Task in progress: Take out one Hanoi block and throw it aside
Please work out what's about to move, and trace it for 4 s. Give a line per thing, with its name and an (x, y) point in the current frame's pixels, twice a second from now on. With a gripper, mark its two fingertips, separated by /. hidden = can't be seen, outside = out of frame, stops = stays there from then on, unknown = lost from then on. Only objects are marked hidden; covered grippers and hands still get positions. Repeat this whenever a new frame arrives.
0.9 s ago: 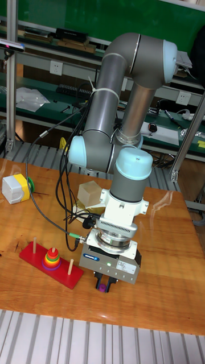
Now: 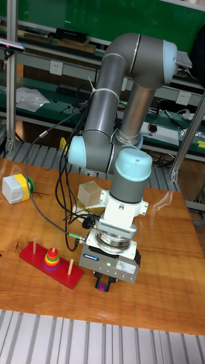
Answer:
small purple Hanoi ring: (102, 287) (104, 288) (106, 288) stops
robot gripper: (97, 288)/(106, 291) (96, 288)/(109, 292) (94, 287)/(111, 292) (95, 285)/(112, 290) (95, 283)/(113, 288) (95, 277)/(110, 281) (96, 268)/(105, 271) (96, 261)/(100, 263) (92, 261)/(96, 263)

